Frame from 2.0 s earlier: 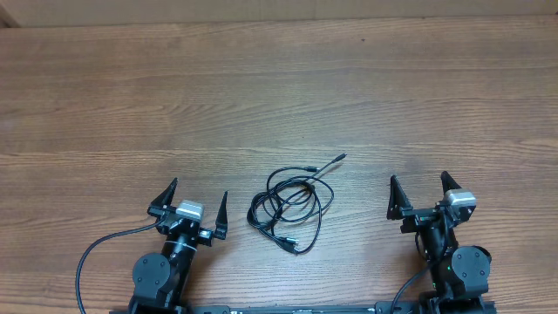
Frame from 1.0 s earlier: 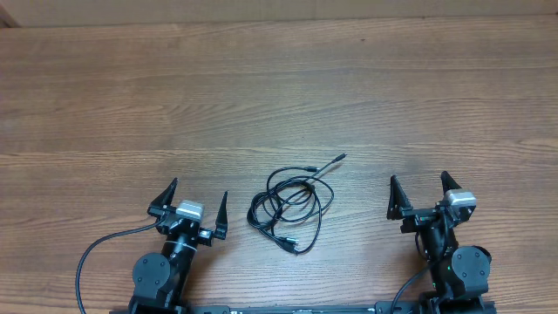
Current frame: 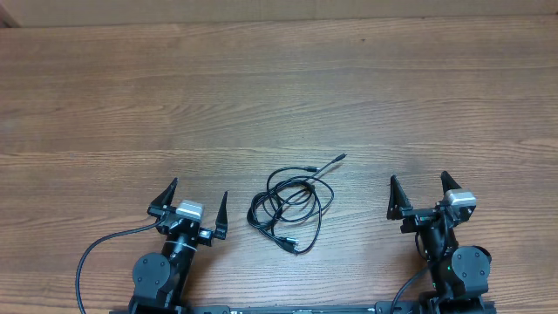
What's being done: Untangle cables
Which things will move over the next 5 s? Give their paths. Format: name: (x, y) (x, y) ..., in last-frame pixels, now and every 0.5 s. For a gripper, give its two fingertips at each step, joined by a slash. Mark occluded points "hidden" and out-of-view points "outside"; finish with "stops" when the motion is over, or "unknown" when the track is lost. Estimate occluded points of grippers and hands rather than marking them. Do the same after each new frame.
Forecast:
robot's left gripper: (178, 181)/(224, 193) (178, 181)/(224, 193) (178, 181)/(224, 193) (178, 181)/(224, 193) (178, 181)/(224, 193) (178, 181)/(224, 193) (178, 181)/(224, 193) (183, 182)/(228, 196) (186, 168)/(232, 190) (204, 142)/(244, 167) (232, 163)/(263, 189)

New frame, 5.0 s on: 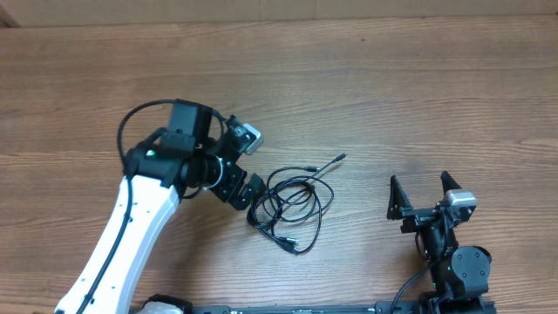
tangled black cables: (290, 203) (290, 203) (290, 203) (290, 203) (290, 203) (288, 202) (293, 188) (302, 157) (308, 124) (321, 99) (345, 105)
robot's left gripper: (232, 163)/(263, 189) (234, 186)/(267, 199) (229, 197)/(265, 208) (231, 201)/(266, 212) (232, 205)/(264, 215) (246, 206)/(253, 208) (255, 189)/(255, 189) (264, 140)/(264, 140) (266, 106)/(266, 106) (279, 74)/(279, 74) (306, 81)/(307, 81)
robot's right gripper: (395, 178)/(441, 174) (395, 178)/(441, 174) (395, 178)/(441, 174) (396, 178)/(441, 174) (395, 178)/(441, 174) (395, 178)/(441, 174) (395, 179)/(441, 174) (396, 177)/(442, 173) (394, 176)/(435, 168) (407, 175)/(446, 169) (374, 143)/(405, 126)

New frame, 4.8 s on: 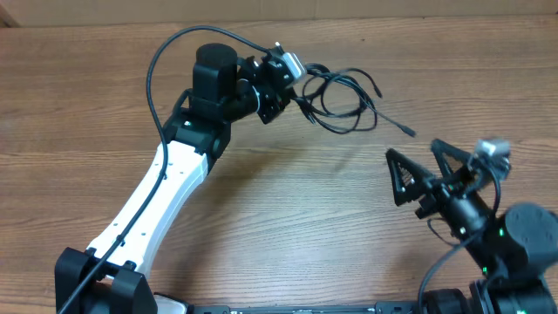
tangled black cables: (338, 99) (356, 114) (364, 108) (371, 111) (368, 109) (364, 107) (357, 103) (343, 98) (331, 90) (352, 79) (372, 67)
robot's left gripper: (298, 74)/(298, 74) (324, 85)/(324, 85) (330, 81)/(330, 82) (343, 94)/(343, 94) (345, 94)/(345, 94) (334, 82)/(334, 82) (315, 86)/(315, 86) (308, 92)/(308, 92) (295, 78)/(295, 78) (301, 46)/(302, 46) (323, 49)/(324, 49)
robot's right gripper: (391, 153)/(430, 143) (358, 126)/(376, 121) (353, 112)/(367, 113) (364, 101)/(374, 104) (369, 103)/(369, 103) (362, 99)/(362, 99) (364, 91)/(364, 91) (375, 77)/(375, 77) (388, 73)/(389, 73) (381, 84)/(387, 87) (380, 84)/(388, 87)

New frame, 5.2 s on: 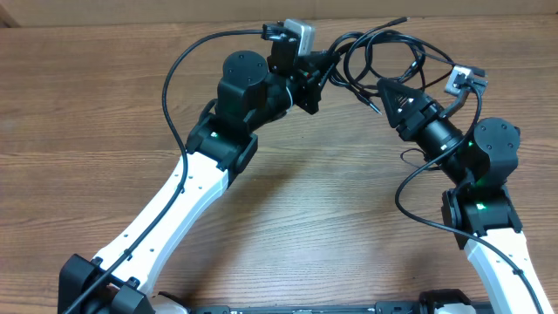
tangled black cables: (380, 63) (364, 57) (347, 52) (336, 49) (343, 76) (339, 96) (348, 98) (356, 103) (361, 106) (338, 107) (317, 97)
robot's left gripper: (335, 56)/(335, 56) (335, 48)/(335, 48) (314, 25)/(314, 25) (312, 21)/(312, 21) (325, 53)/(325, 54) (327, 62)/(327, 62) (356, 71)/(356, 72) (354, 66)/(354, 66) (343, 62)/(343, 63) (308, 65)/(308, 65) (276, 57)/(276, 57)
robot's right gripper: (381, 84)/(387, 87) (383, 89)/(383, 89) (377, 99)/(377, 99) (368, 97)/(384, 102) (373, 90)/(388, 96) (373, 86)/(381, 95) (373, 88)/(375, 96) (373, 87)/(373, 87) (368, 92)/(368, 92) stops

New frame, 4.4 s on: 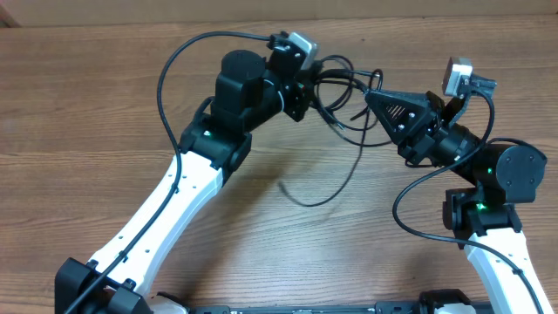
tangled black cables: (343, 109) (321, 99) (300, 88) (282, 75) (297, 75) (304, 81) (300, 101) (293, 125) (294, 127) (299, 128) (307, 128)
robot's left gripper: (319, 65)/(319, 65) (280, 59)/(280, 59) (240, 44)/(240, 44) (249, 22)/(249, 22) (276, 23)/(276, 23) (286, 32)/(286, 32) (297, 40)/(297, 41) (287, 72)/(287, 72) (287, 74)/(287, 74) (295, 68)/(295, 68) (302, 72)/(302, 72)
robot's right gripper: (369, 94)/(369, 94) (370, 93)/(370, 93) (369, 93)/(369, 93) (368, 98)/(375, 88) (366, 96)/(377, 88) (359, 89)/(371, 88) (358, 92)/(371, 89) (359, 90)/(370, 88) (345, 125)/(354, 103) (330, 142)/(337, 114) (332, 133)/(335, 119)

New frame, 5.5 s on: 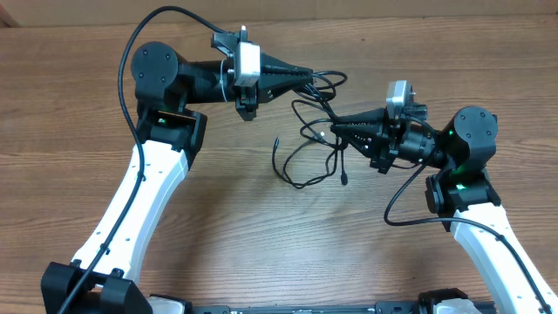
tangled black cables: (316, 129) (320, 123) (323, 124) (330, 132) (342, 138) (346, 134) (321, 111) (304, 83) (303, 86) (320, 90) (340, 92)
robot's left gripper: (310, 75)/(310, 76) (303, 66)/(303, 67) (298, 67)/(298, 67) (315, 80)/(316, 80) (332, 90)/(332, 90) (331, 94)/(331, 94) (300, 56)/(300, 56) (288, 30)/(288, 30) (291, 33)/(292, 33) (314, 31)/(315, 31) (333, 38)/(333, 38)
robot's right gripper: (334, 124)/(334, 122) (335, 120)/(335, 118) (338, 114)/(338, 114) (345, 97)/(345, 97) (349, 89)/(349, 89) (357, 78)/(357, 78) (349, 89)/(349, 89) (334, 124)/(338, 114) (333, 123)/(343, 101) (327, 118)/(332, 107) (328, 99)/(336, 94)

